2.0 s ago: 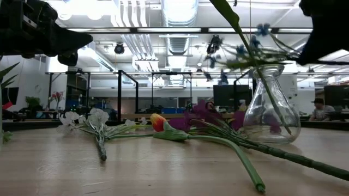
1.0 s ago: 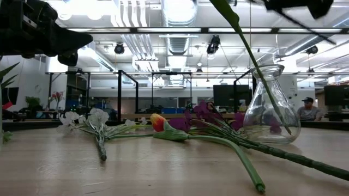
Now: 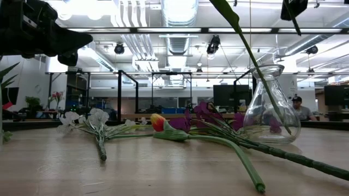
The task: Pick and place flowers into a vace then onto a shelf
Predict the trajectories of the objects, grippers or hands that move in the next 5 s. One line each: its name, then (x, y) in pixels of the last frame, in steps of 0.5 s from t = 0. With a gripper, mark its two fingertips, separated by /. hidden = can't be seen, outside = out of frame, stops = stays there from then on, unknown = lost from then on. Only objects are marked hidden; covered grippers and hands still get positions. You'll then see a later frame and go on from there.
blue flower bunch: (290, 10) (272, 14) (254, 25) (251, 34) (255, 39) (256, 44) (262, 45) (270, 45) (269, 45) (263, 43) (262, 42)
clear glass vase: (271, 108) (271, 108) (271, 108) (272, 108) (274, 108) (275, 108) (283, 109) (298, 109) (299, 108) stops
long flower stem with broad leaf: (250, 53) (250, 53) (250, 53) (250, 53) (252, 54) (253, 56) (260, 57) (272, 57) (272, 59) (275, 58) (275, 57)
robot's right gripper: outside outside outside (240, 19)/(240, 19) (246, 37)/(246, 37) (247, 47)/(247, 47) (255, 52)/(255, 52) (271, 50)/(271, 51) (275, 53)/(269, 57) (294, 33)/(275, 46) outside

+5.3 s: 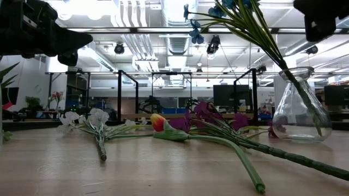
robot's left gripper: (90, 39)/(90, 39) (90, 39)/(90, 39) (90, 39)/(90, 39) (90, 39)/(90, 39) (91, 40)/(89, 38) (92, 18)/(83, 3) (112, 41)/(114, 28) (103, 58)/(117, 48) (105, 69)/(125, 68) (100, 95)/(122, 94) (86, 127)/(111, 125)
robot's right gripper: outside/(296, 3) outside (285, 7)/(277, 14) (281, 27)/(275, 31) (273, 32)/(270, 35) (271, 28)/(269, 29) (269, 33)/(268, 34) (268, 36)/(267, 37) (268, 38)/(267, 38) stops

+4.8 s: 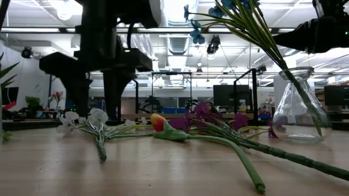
white flower bunch: (99, 128) (104, 132) (102, 122) (100, 112) (98, 102) (98, 68) (99, 28) (67, 3) (44, 16) (22, 30) (5, 42)
robot's left gripper: (92, 117)/(117, 115) (96, 138)/(122, 133) (92, 142)/(107, 140) (92, 136)/(94, 136) (103, 100)/(104, 100) (109, 68)/(109, 67) (112, 25)/(112, 24) outside outside outside outside

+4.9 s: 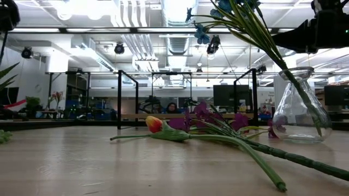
white flower bunch: (4, 41) (6, 44) (8, 49) (10, 62) (10, 67) hidden hidden hidden hidden hidden hidden
robot's left gripper: outside outside outside outside outside outside outside (167, 5)/outside (161, 48)/(169, 45) (151, 82)/(158, 81) (154, 97)/(161, 94)

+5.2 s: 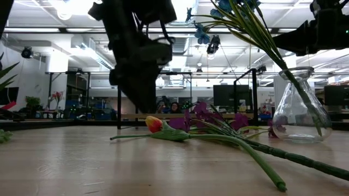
orange tulip: (206, 139) (206, 139) (207, 139) (210, 138) (206, 137) (202, 136) (202, 136) (202, 136) (201, 136) (198, 137) (196, 138)
pink tulip: (173, 133) (173, 133) (172, 133) (156, 133) (124, 133) (109, 132) (111, 132) (111, 132) (113, 121) (119, 92) (124, 62)
robot's left gripper: (151, 110)/(158, 108) (147, 123)/(154, 122) (142, 136)/(147, 135) (132, 139)/(132, 139) (81, 133)/(81, 133) (77, 134)/(77, 134) (99, 132)/(101, 135) (124, 131)/(127, 133) (114, 138)/(114, 138) (109, 110)/(109, 110) (126, 64)/(126, 64)

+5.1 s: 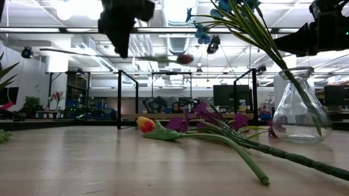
pink tulip: (125, 57) (127, 26) (131, 11) (147, 9) (167, 5) (168, 7) (173, 7) hidden hidden hidden hidden
robot's left gripper: (128, 57)/(128, 57) (140, 10)/(140, 10) outside outside outside outside outside outside outside outside outside
robot's right gripper: (267, 44)/(267, 45) (267, 40)/(267, 41) (272, 13)/(271, 17) outside outside outside outside outside outside outside outside

